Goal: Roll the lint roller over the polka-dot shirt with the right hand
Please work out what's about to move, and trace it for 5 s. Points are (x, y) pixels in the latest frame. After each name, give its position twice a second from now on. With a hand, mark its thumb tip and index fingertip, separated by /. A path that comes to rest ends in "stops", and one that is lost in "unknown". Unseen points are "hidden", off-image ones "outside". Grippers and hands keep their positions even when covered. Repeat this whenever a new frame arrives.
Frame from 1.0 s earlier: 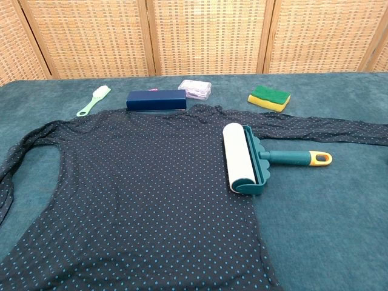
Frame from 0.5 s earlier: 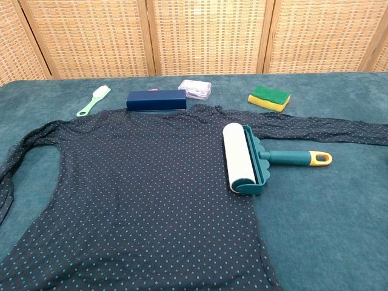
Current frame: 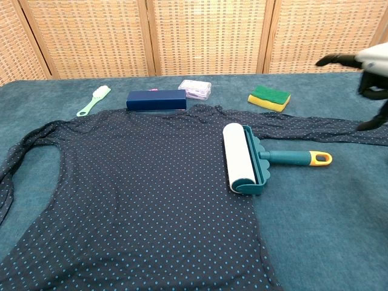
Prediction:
teal lint roller: (259, 159) (259, 159) (259, 159) (259, 159) (252, 153) (238, 142) (226, 142) (190, 157) (160, 170) (207, 154) (224, 150)
right robot hand: (358, 129)/(316, 64) (315, 151)/(292, 122) (299, 161)/(283, 141) (293, 168)/(281, 150) (284, 157)/(274, 142) (271, 138)/(261, 125) (258, 129)/(247, 119) (225, 145)/(211, 133) (195, 155)/(181, 144) (240, 137)/(226, 128) (255, 130)/(241, 123)

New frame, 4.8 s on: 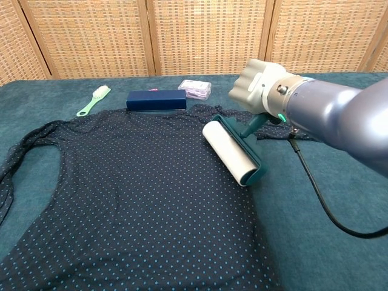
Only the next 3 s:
teal lint roller: (242, 141) (196, 164) (175, 175) (209, 158) (244, 141) (239, 152) (239, 152)
right robot hand: (275, 121)/(261, 115) (224, 142)/(211, 136) (198, 152)/(186, 146) (231, 137)/(218, 132) (267, 122)/(255, 118) (282, 113)/(240, 92) (361, 114)/(328, 48)

